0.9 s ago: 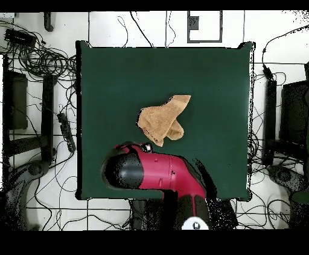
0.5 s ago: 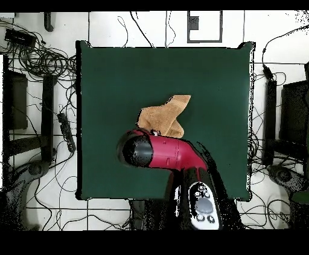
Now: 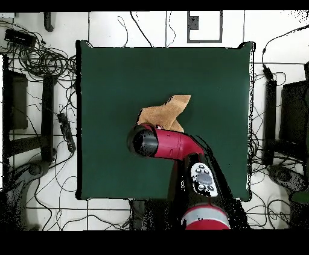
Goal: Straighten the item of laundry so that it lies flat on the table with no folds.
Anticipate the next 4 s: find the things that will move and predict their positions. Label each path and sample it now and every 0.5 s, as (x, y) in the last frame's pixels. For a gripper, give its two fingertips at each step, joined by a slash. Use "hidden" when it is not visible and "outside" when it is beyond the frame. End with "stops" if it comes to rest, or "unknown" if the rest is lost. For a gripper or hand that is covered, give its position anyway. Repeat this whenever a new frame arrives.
tan towel: (163, 120) (165, 119) (166, 118) (166, 118) (164, 118) (158, 116) (143, 121) (138, 123) (142, 117)
gripper: (145, 128)/(155, 128) (149, 127)/(159, 127) (150, 124)/(159, 125) (155, 124)/(156, 124) (154, 124)/(156, 124) (146, 123)/(148, 123) (135, 131)/(137, 131) (131, 135)/(132, 135) (134, 128)/(136, 128)

